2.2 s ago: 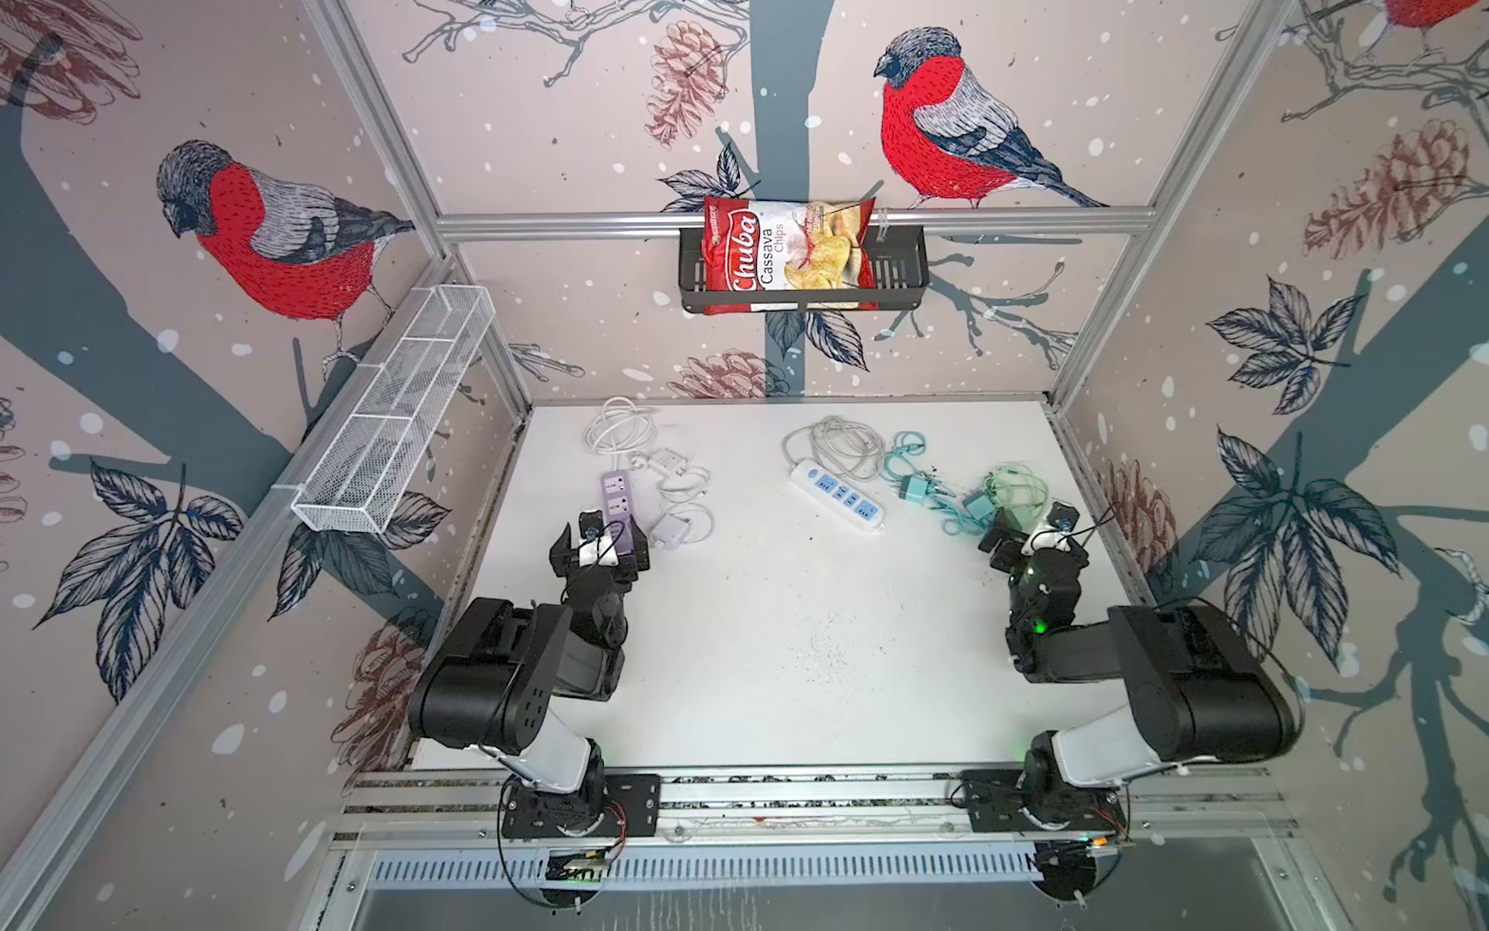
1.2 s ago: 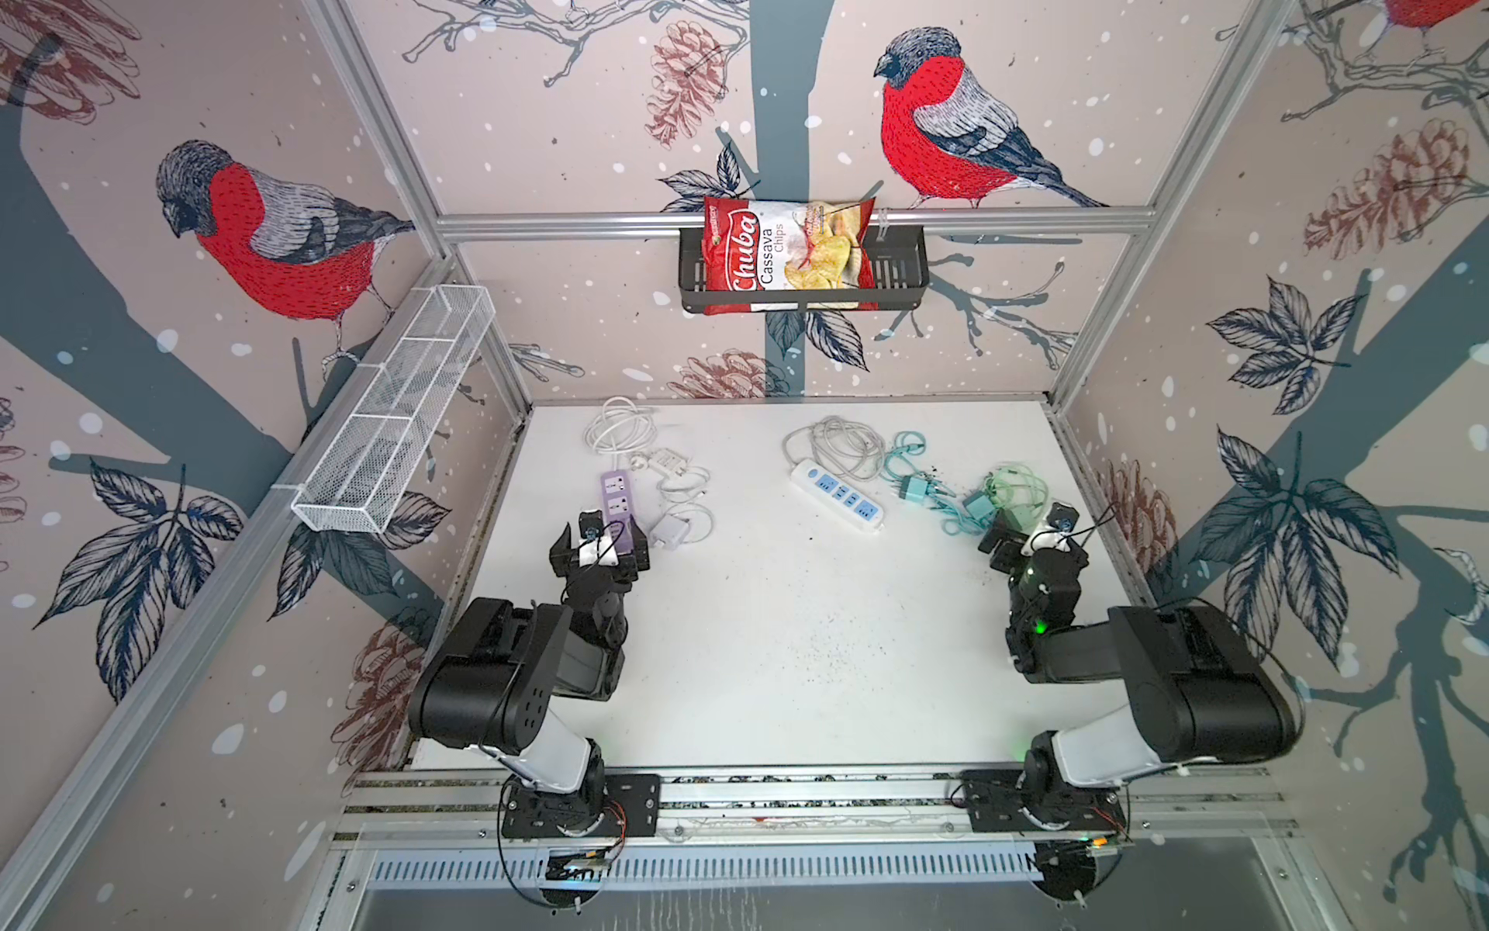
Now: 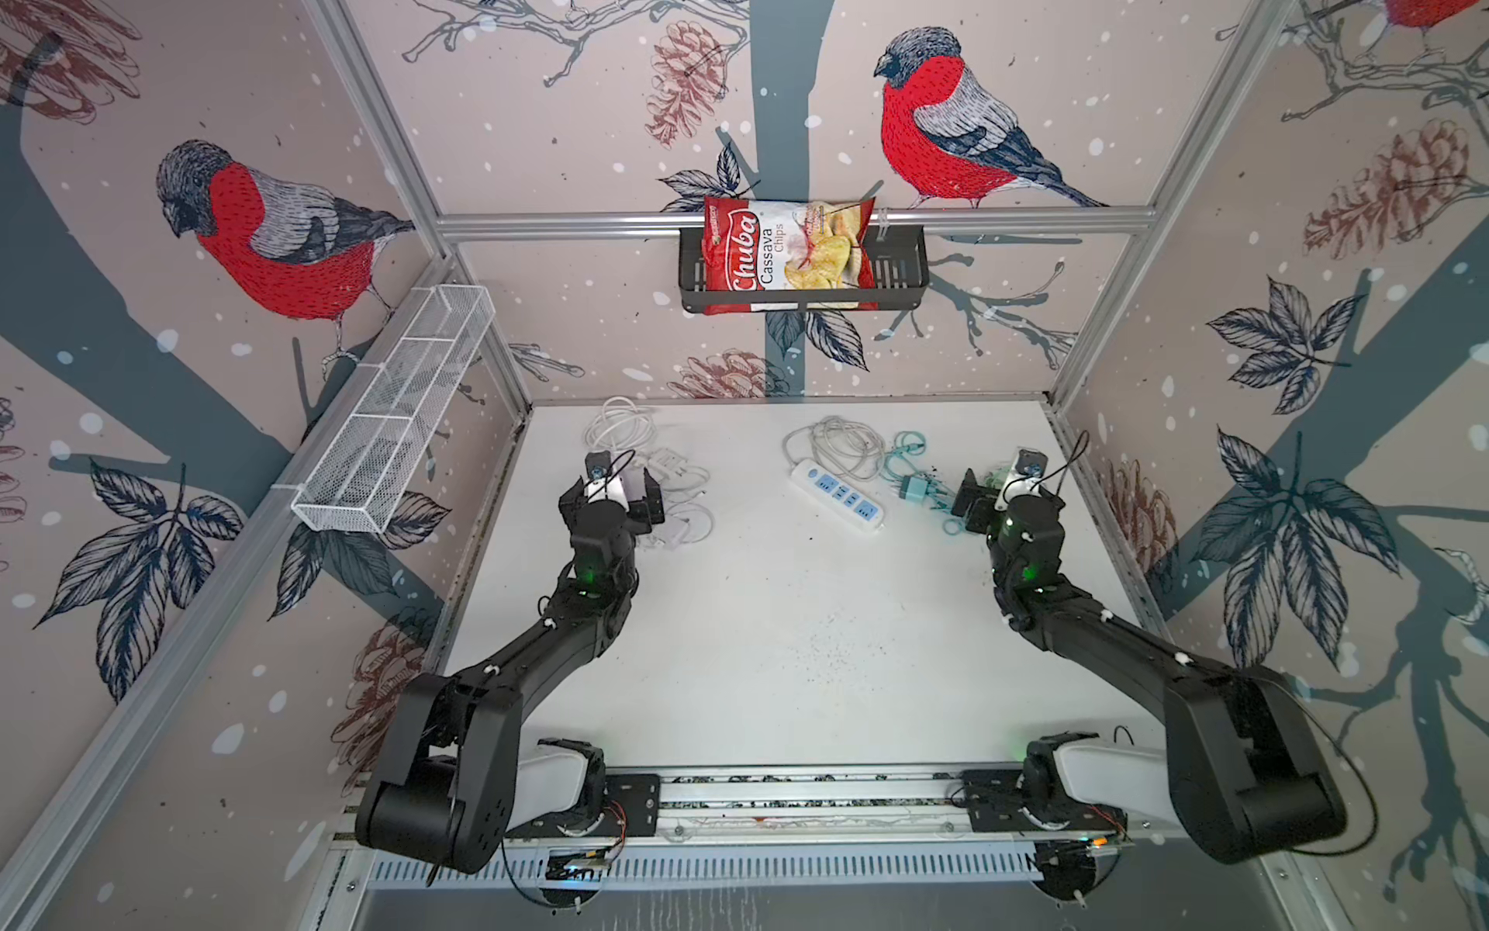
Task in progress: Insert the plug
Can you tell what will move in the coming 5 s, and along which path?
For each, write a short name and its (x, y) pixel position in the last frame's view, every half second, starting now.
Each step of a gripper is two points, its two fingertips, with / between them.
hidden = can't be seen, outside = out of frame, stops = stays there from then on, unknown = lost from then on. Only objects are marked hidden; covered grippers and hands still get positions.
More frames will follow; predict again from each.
white and blue power strip: (838, 493) (838, 493) (838, 493) (838, 493) (828, 508) (813, 555) (805, 613) (812, 617) (812, 617) (819, 608) (833, 591)
robot's left gripper: (584, 481)/(644, 473) (600, 528)/(655, 513) (608, 544)/(663, 525) (617, 556)/(671, 537) (625, 567)/(676, 546) (623, 567)/(674, 543) (627, 584)/(677, 558) (680, 583)/(732, 567) (737, 526)/(782, 520) (762, 539)/(801, 539) (750, 561)/(787, 563)
robot's right gripper: (970, 473)/(1031, 485) (921, 487)/(978, 494) (845, 496)/(892, 493) (820, 492)/(861, 482) (809, 499)/(838, 488) (786, 552)/(807, 537) (796, 634)/(827, 603) (817, 626)/(857, 600) (836, 645)/(882, 631) (841, 652)/(891, 645) (887, 609)/(936, 623)

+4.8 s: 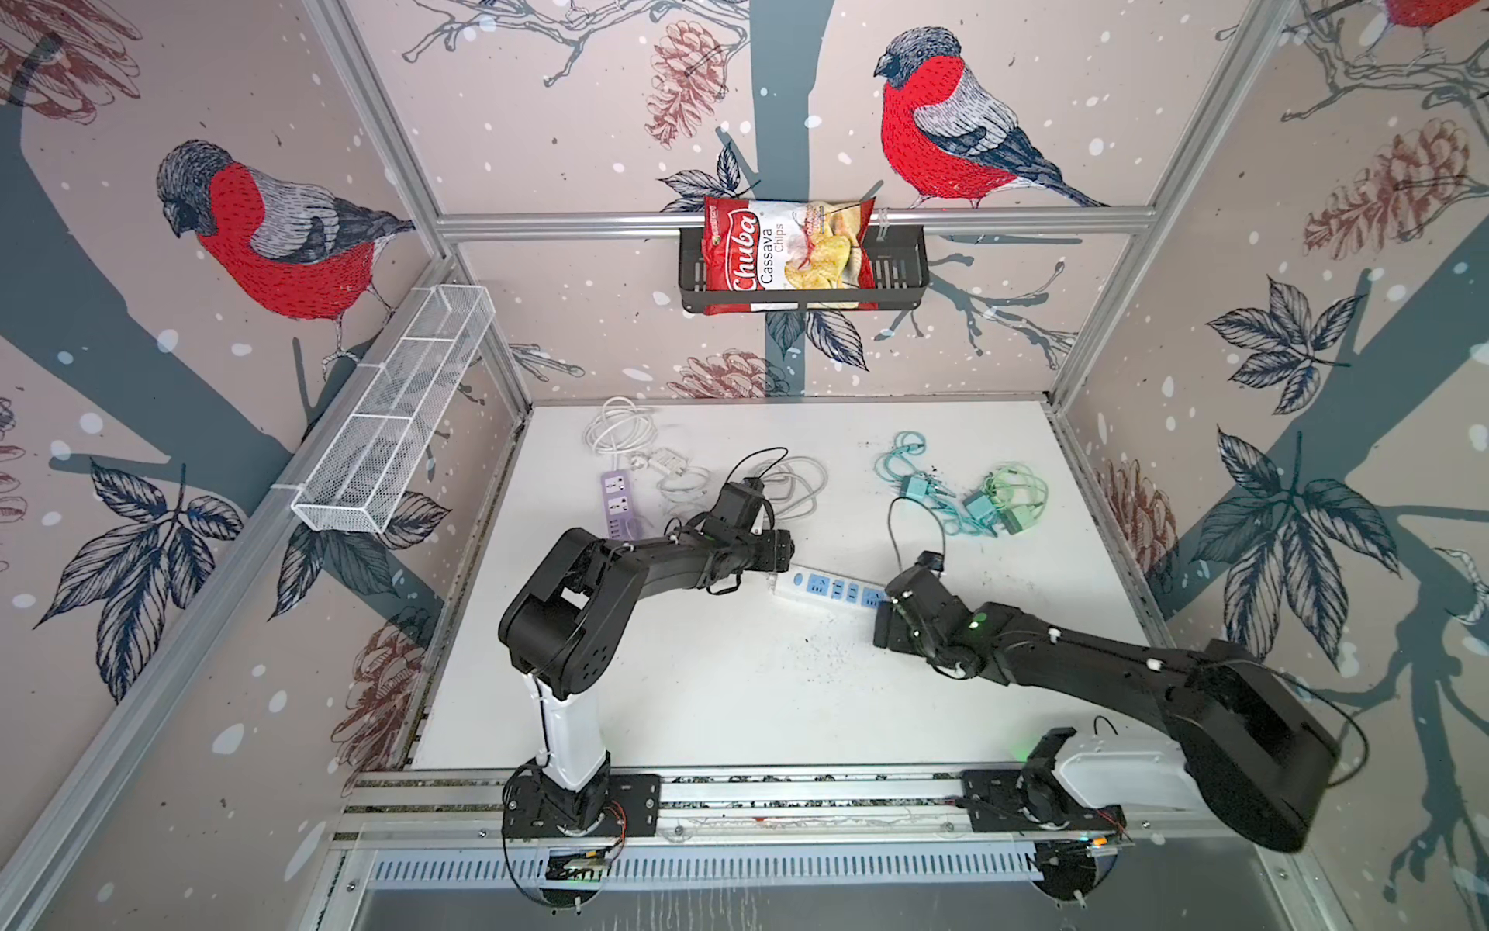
teal charger with multi-tip cable: (910, 472) (910, 472) (910, 472) (910, 472) (908, 473) (906, 474) (899, 482) (892, 529) (893, 576) (902, 590) (903, 594)
robot's left gripper: (754, 551)/(792, 553) (743, 585)/(780, 585) (730, 563)/(777, 561) (718, 551)/(769, 551) (704, 558)/(756, 557) (702, 565)/(753, 563) (699, 568)/(751, 566) (702, 571)/(752, 570) (732, 586)/(781, 595) (763, 599)/(810, 624) (780, 599)/(820, 643)
robot's right gripper: (876, 622)/(927, 631) (898, 588)/(946, 606) (957, 494)/(1000, 519) (913, 478)/(949, 491) (892, 479)/(927, 491) (892, 487)/(923, 495) (880, 501)/(903, 504) (870, 572)/(894, 574) (890, 639)/(915, 644) (870, 662)/(902, 665) (866, 663)/(910, 667)

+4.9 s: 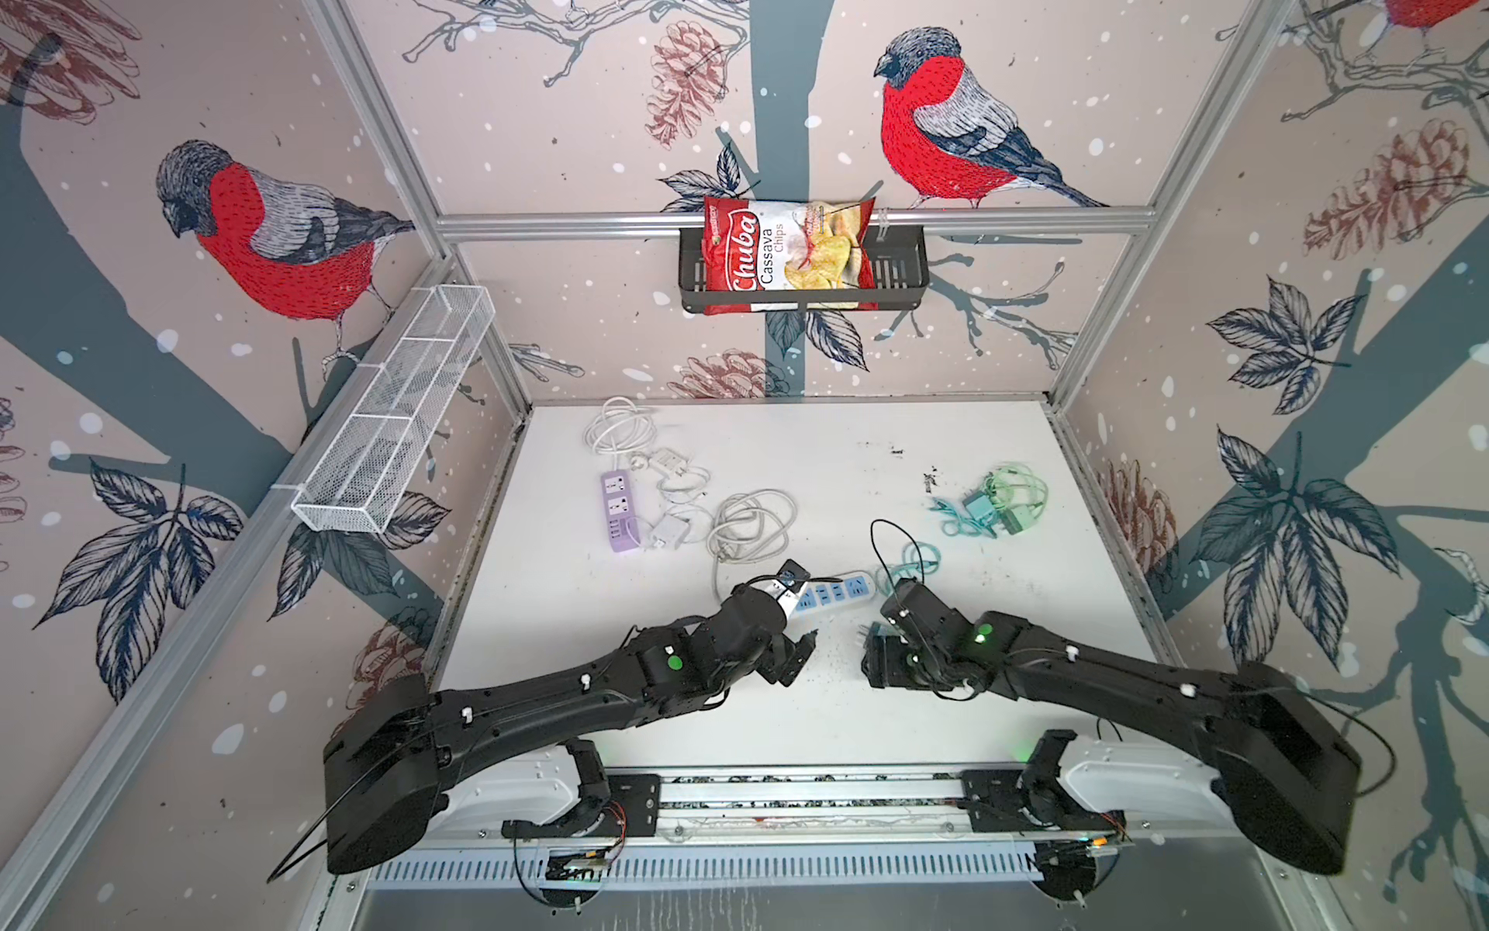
teal charger with multi-tip cable: (903, 594) (903, 596) (906, 597) (910, 601) (910, 603) (910, 603) (910, 601) (908, 591) (909, 581) (915, 550) (918, 538)
robot's left gripper: (770, 599)/(813, 636) (835, 602)/(855, 659) (870, 602)/(868, 657) (887, 615)/(880, 664) (878, 618)/(869, 664) (879, 620)/(872, 659) (877, 627)/(874, 652) (880, 598)/(880, 623) (895, 546)/(902, 573) (918, 511)/(929, 536) (923, 508)/(935, 534)
robot's right gripper: (863, 666)/(907, 669) (889, 617)/(932, 629) (967, 546)/(1008, 574) (969, 543)/(1008, 568) (968, 541)/(1006, 566) (973, 540)/(1011, 566) (981, 536)/(1019, 563) (999, 530)/(1038, 561) (989, 532)/(1017, 557) (941, 540)/(958, 552) (934, 519)/(947, 526)

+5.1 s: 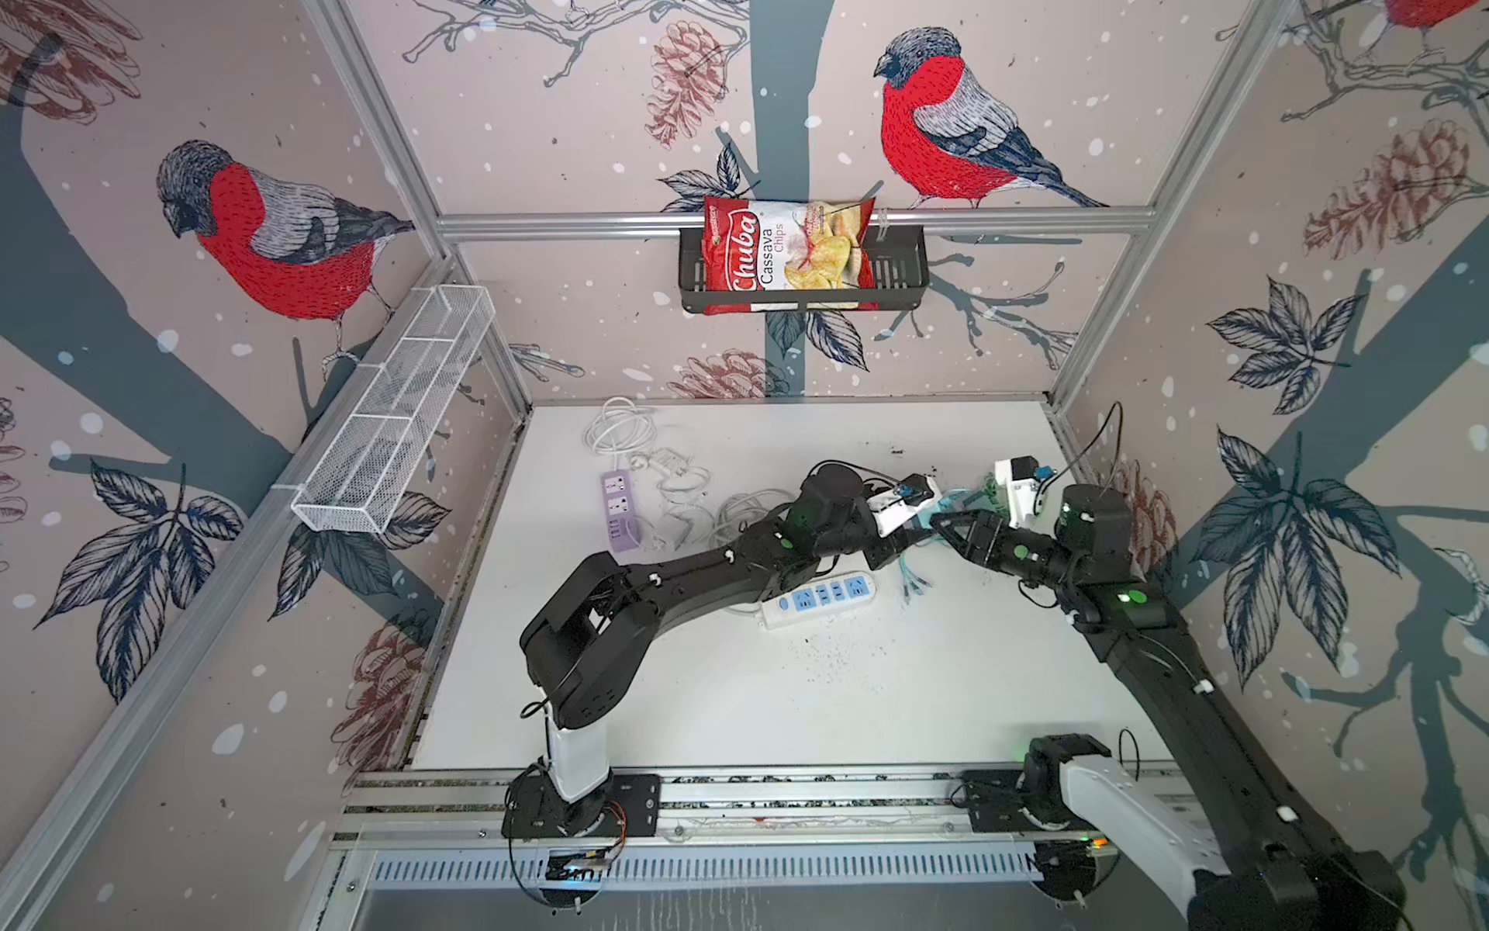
teal charger with multi-tip cable: (919, 538) (919, 540) (917, 540) (917, 541) (923, 526) (927, 511) (899, 498) (845, 537) (834, 550) stops
robot's left gripper: (922, 506)/(933, 531) (922, 512)/(933, 537) (917, 512)/(928, 536) (917, 516)/(927, 541) (914, 515)/(925, 539) (896, 502)/(918, 549) (791, 512)/(836, 557) (716, 546)/(772, 569) (711, 558)/(767, 576) (715, 561)/(770, 578) (704, 558)/(760, 570)
robot's right gripper: (932, 518)/(944, 524) (925, 518)/(934, 520) (922, 518)/(935, 520) (919, 521)/(931, 524) (918, 521)/(927, 524) (927, 494)/(938, 496) (890, 480)/(902, 481) (850, 525)/(863, 523) (833, 553)/(846, 550) (840, 573)/(854, 571) (832, 574)/(847, 572)

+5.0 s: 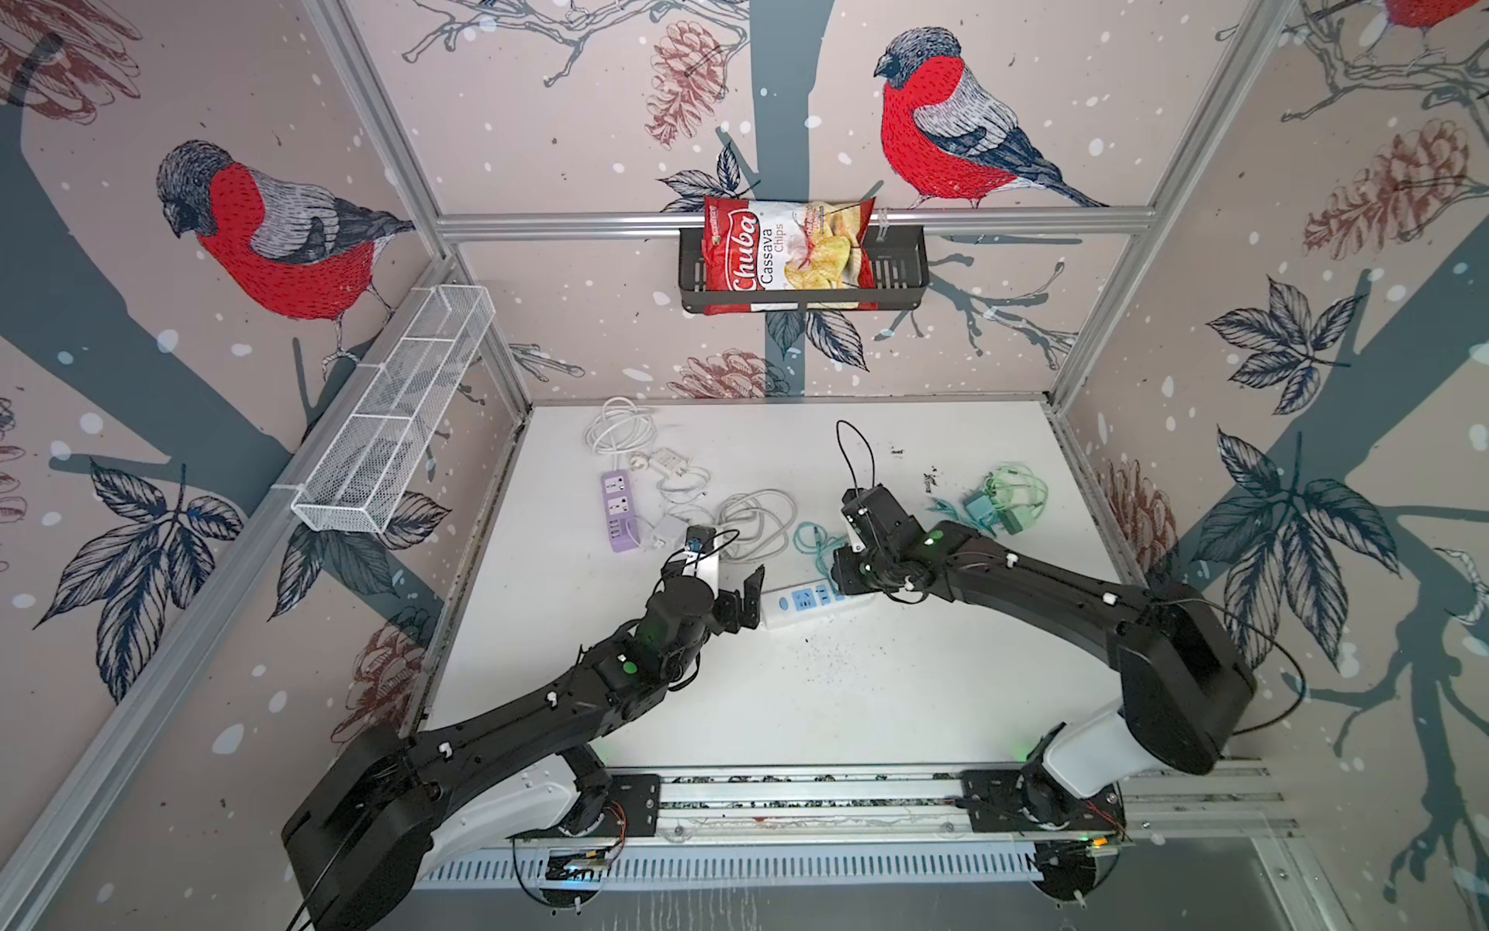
robot's left gripper: (705, 558)/(762, 570) (701, 560)/(758, 571) (701, 560)/(758, 570) (704, 559)/(761, 570) (705, 558)/(762, 569) (706, 555)/(763, 565) (706, 552)/(764, 562) (703, 547)/(761, 556) (695, 553)/(754, 561) (714, 524)/(773, 537) (762, 505)/(816, 529)
robot's right gripper: (833, 574)/(848, 572) (831, 573)/(845, 571) (831, 574)/(846, 573) (838, 575)/(853, 573) (836, 578)/(851, 576) (837, 584)/(852, 583) (833, 585)/(849, 584) (825, 573)/(842, 572) (810, 573)/(845, 570) (883, 541)/(924, 548) (975, 491)/(1009, 508)

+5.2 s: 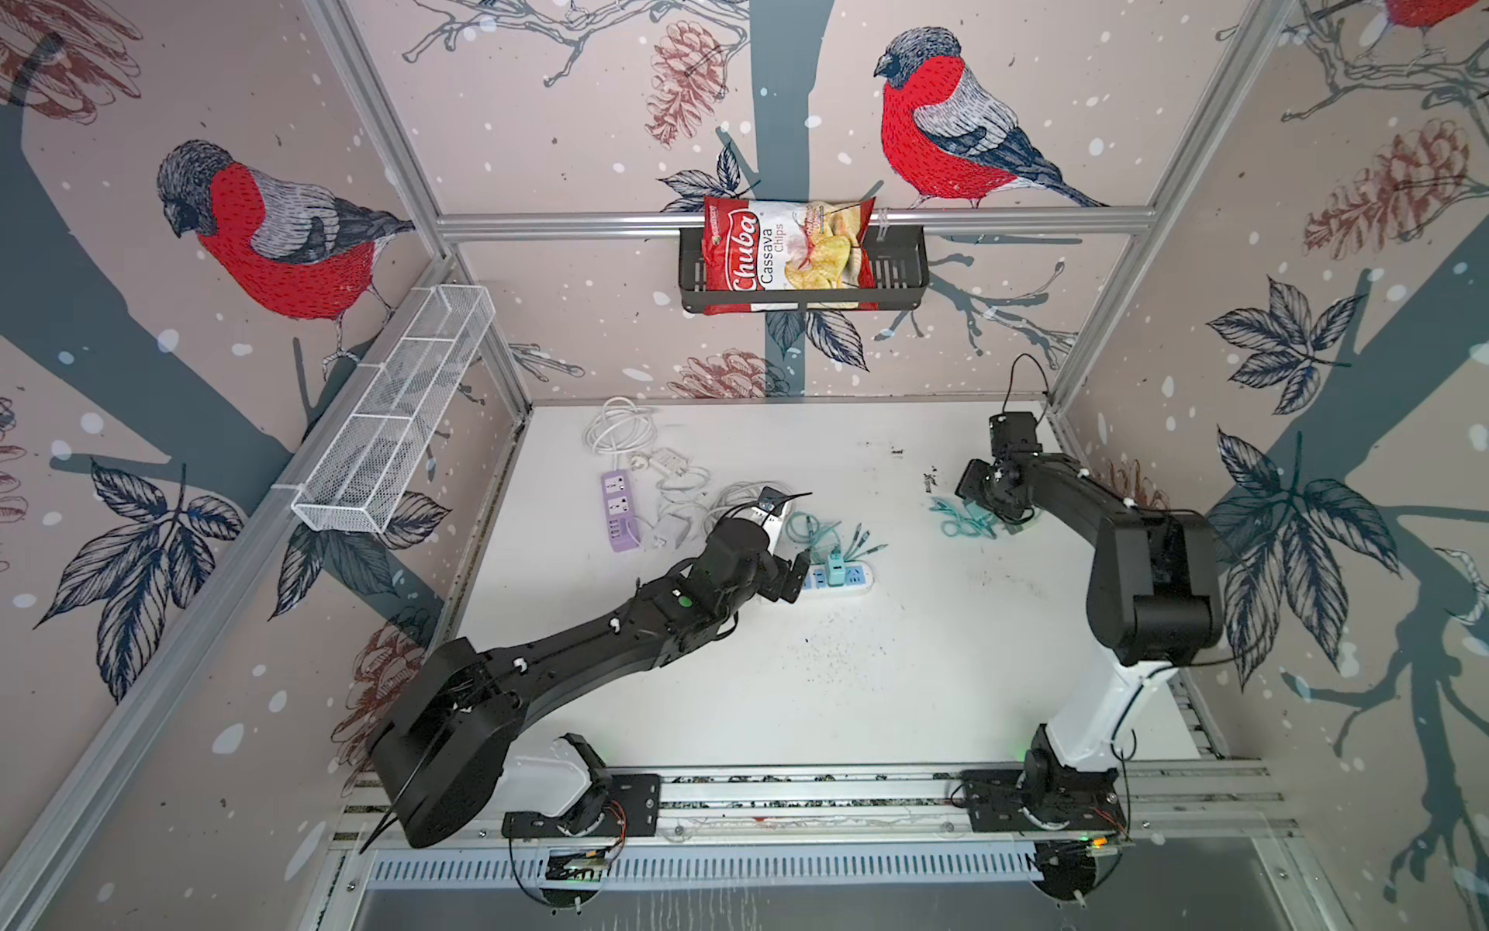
teal charger with looped cable: (965, 512) (956, 512) (929, 535) (931, 547) (931, 547) (928, 556) (926, 559) (924, 556) (943, 521) (975, 496) (959, 535)
light green charger with cable: (1012, 496) (1007, 503) (988, 514) (986, 519) (986, 519) (986, 519) (986, 521) (986, 521) (985, 523) (986, 521) (963, 545)
robot's left gripper: (754, 525)/(807, 551) (736, 541)/(791, 565) (730, 542)/(786, 564) (737, 546)/(791, 569) (740, 546)/(794, 570) (740, 546)/(794, 569) (740, 545)/(793, 569) (739, 545)/(793, 568) (736, 541)/(791, 564) (716, 541)/(773, 562) (708, 546)/(765, 565)
robot's right gripper: (964, 488)/(996, 503) (946, 493)/(979, 505) (909, 523)/(942, 528) (911, 531)/(947, 536) (915, 528)/(947, 533) (918, 525)/(945, 528) (917, 536)/(947, 540) (923, 544)/(943, 545) (936, 460)/(960, 464) (974, 416)/(1001, 420) (965, 455)/(992, 458)

